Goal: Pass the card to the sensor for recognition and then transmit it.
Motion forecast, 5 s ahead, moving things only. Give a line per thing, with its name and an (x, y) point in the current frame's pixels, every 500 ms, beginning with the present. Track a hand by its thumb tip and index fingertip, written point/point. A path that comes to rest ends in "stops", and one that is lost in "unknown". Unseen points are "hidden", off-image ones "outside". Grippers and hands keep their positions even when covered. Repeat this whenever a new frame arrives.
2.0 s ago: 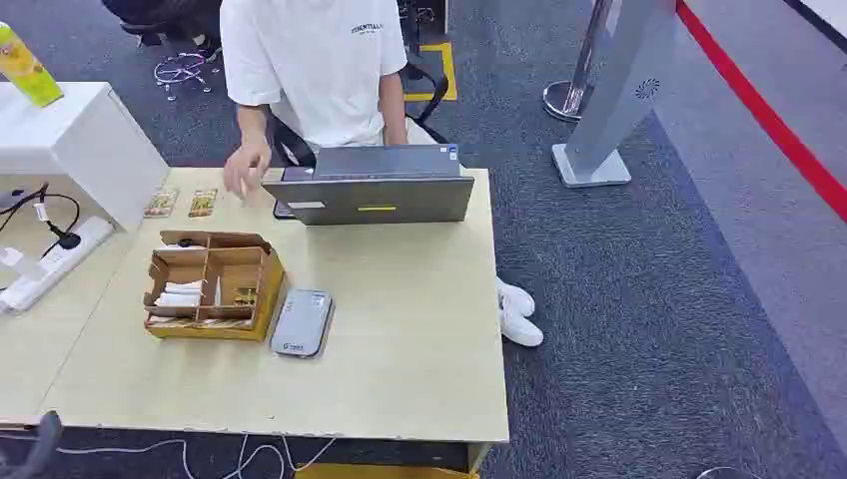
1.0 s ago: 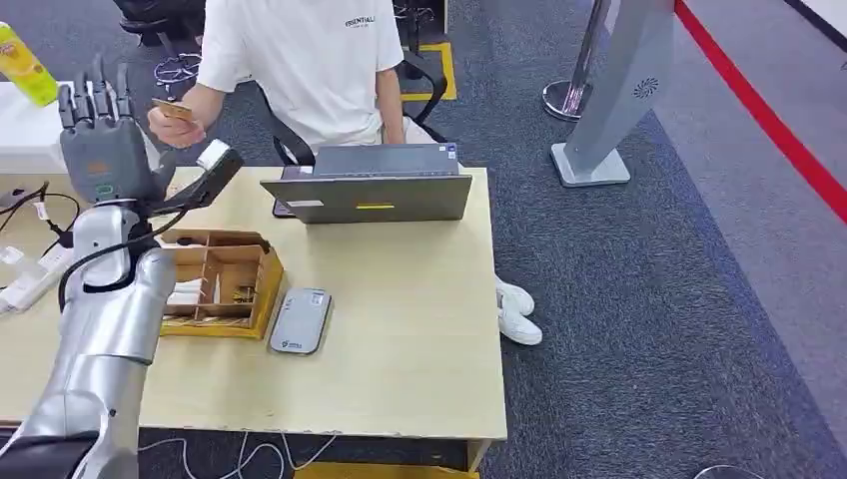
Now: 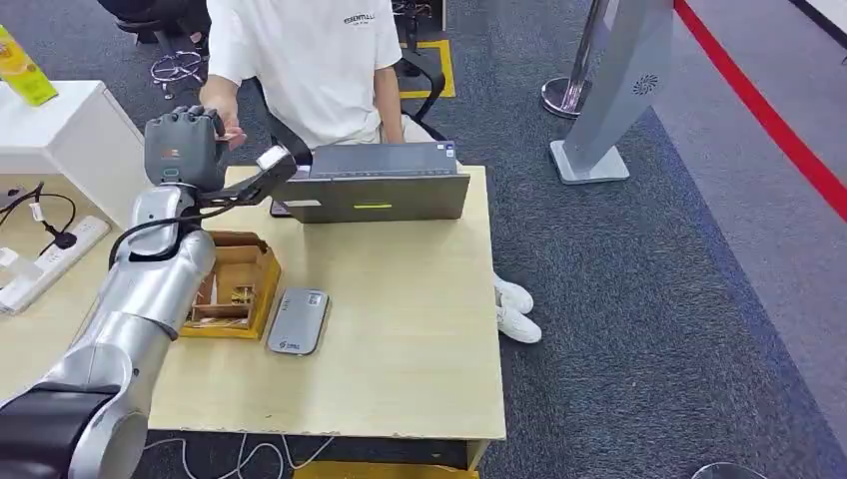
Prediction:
gold printed card: (220, 136) hidden hidden (242, 175) (226, 143) (231, 140) (241, 147) (253, 149) (282, 161) (311, 194) (315, 213)
robot hand: (221, 143)/(214, 116) (252, 139)/(235, 123) (287, 152)/(267, 140) (279, 161)/(234, 88) (252, 170)/(215, 86) (245, 167)/(221, 105) (244, 160)/(232, 126) (249, 155)/(244, 139) (278, 168)/(272, 151) (306, 201)/(304, 183) (310, 234)/(311, 214)
human hand on the left: (233, 131)/(225, 144) (246, 151)/(239, 168) (246, 167)/(232, 182) (249, 164)/(239, 178) (246, 138)/(226, 155) (249, 137)/(231, 154) (255, 142)/(242, 160) (261, 148)/(251, 166) (269, 162)/(258, 179) (269, 173)/(259, 191) (264, 173)/(258, 194)

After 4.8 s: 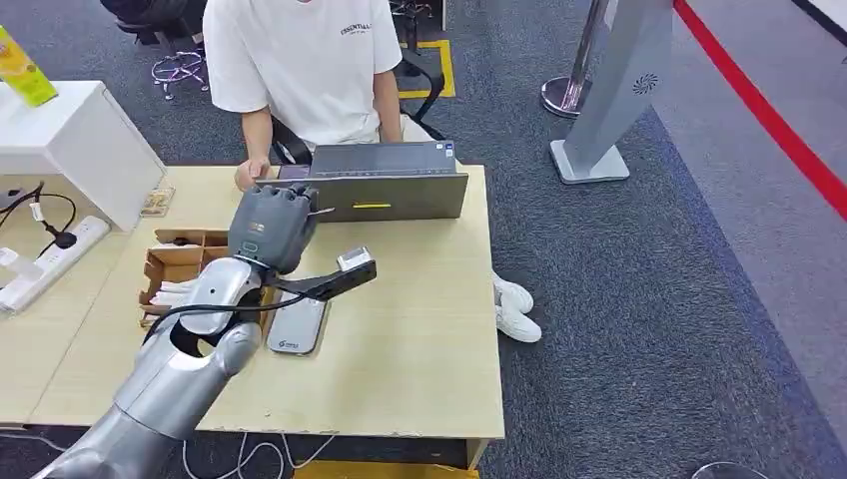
gold printed card: (315, 213) hidden hidden hidden (310, 281) (299, 157) hidden hidden hidden hidden (208, 201)
robot hand: (312, 218)/(312, 198) (308, 257)/(310, 237) (303, 297)/(308, 275) (308, 311)/(313, 290) (311, 288)/(313, 268) (277, 139)/(271, 120) (212, 27)/(200, 7) (242, 84)/(221, 29) (271, 142)/(242, 50) (238, 230)/(236, 150) (215, 304)/(233, 235)
human hand on the left: (265, 173)/(257, 193) (264, 173)/(261, 196) (263, 173)/(265, 198) (264, 173)/(267, 198) (265, 173)/(267, 198) (256, 156)/(252, 178) (213, 98)/(197, 109) (222, 137)/(202, 149) (230, 176)/(208, 189) (246, 175)/(237, 194) (258, 175)/(260, 197)

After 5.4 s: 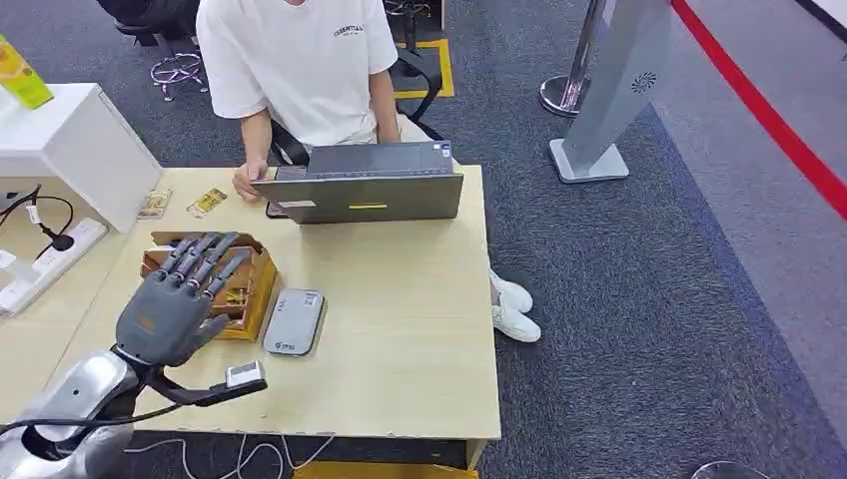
robot hand: (226, 319)/(244, 255) (229, 356)/(262, 294) (222, 343)/(255, 277) (226, 346)/(255, 279) (230, 349)/(254, 281) (229, 345)/(249, 276) (226, 335)/(240, 267) (222, 330)/(232, 263) (222, 333)/(229, 286) (220, 333)/(224, 305) (217, 333)/(221, 303)
human hand on the left: (255, 175)/(258, 197) (257, 175)/(259, 197) (257, 175)/(259, 197) (243, 193)/(230, 211) (230, 212)/(201, 226) (224, 221)/(190, 232) stops

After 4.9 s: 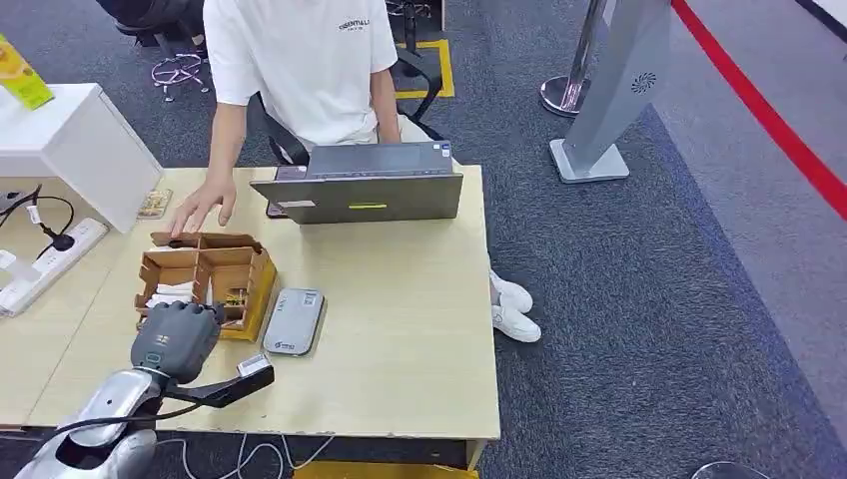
thin pale card: (222, 322) (222, 322) (222, 322) (222, 322) (222, 321) (222, 320) (214, 279) (199, 214) (184, 148) hidden hidden
robot hand: (216, 331)/(218, 311) (220, 343)/(232, 271) (218, 341)/(230, 269) (216, 339)/(229, 267) (215, 336)/(227, 271) (215, 329)/(222, 297) (207, 287)/(210, 269) (193, 222)/(193, 205) (179, 156)/(177, 141) (219, 102)/(212, 82) (233, 92)/(217, 53)
human hand on the left: (222, 222)/(191, 234) (224, 221)/(191, 234) (224, 221)/(191, 234) (224, 222)/(191, 234) (224, 222)/(191, 234) (225, 222)/(191, 234) (232, 203)/(196, 217) (244, 172)/(204, 188) (256, 140)/(213, 159) (261, 82)/(236, 122) (254, 89)/(236, 126)

